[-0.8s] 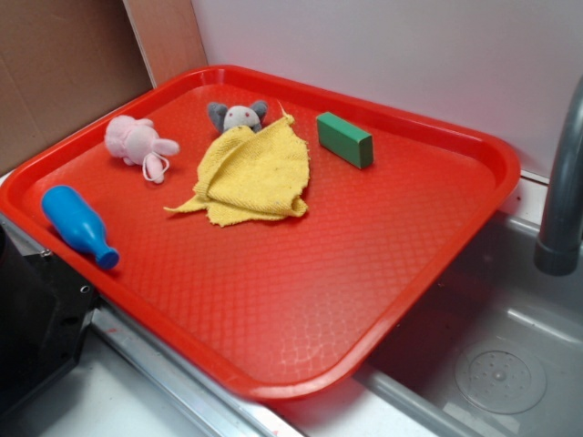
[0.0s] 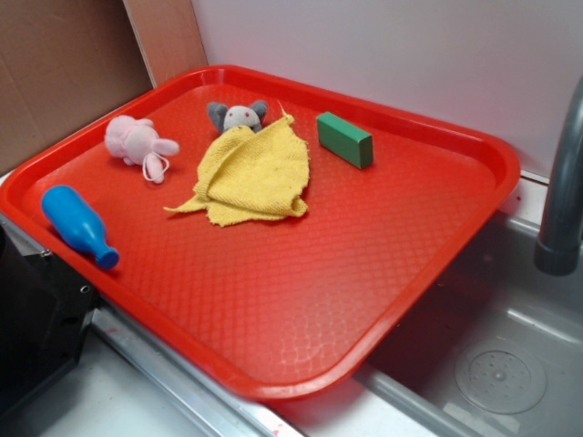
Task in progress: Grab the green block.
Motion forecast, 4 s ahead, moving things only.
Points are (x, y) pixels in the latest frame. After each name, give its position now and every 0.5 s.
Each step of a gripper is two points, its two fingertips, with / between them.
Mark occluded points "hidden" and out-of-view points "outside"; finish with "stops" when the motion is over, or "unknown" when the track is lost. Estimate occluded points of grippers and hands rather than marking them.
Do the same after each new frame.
green block: (345, 140) (345, 140) (345, 140) (345, 140) (345, 140) (347, 138) (351, 134) (355, 131) (291, 52)
robot's right gripper: outside (100, 30)/outside (217, 68)/(289, 27) (279, 97)/(342, 62) (315, 127)/(376, 100) (330, 150)/(389, 129) (345, 146)/(380, 136) (351, 144)/(383, 137) (284, 60)/(323, 50)

